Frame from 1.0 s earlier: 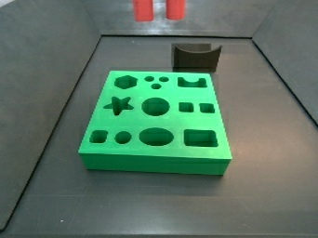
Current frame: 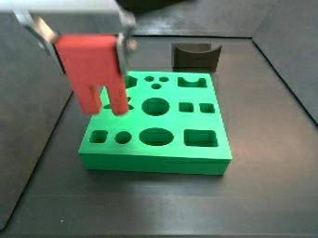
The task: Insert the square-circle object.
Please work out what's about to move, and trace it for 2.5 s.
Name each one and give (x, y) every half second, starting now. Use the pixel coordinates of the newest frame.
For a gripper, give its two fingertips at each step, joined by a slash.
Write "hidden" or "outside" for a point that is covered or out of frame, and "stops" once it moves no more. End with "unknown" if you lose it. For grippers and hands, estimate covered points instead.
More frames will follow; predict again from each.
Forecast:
red square-circle peg: (93, 72) (100, 102) (99, 109) (98, 109) (103, 114) (111, 122)
robot gripper: (64, 73)/(124, 75) (75, 102)/(130, 107) (75, 109)/(127, 113) (73, 109)/(125, 113) (79, 115)/(130, 119) (88, 124)/(138, 129)

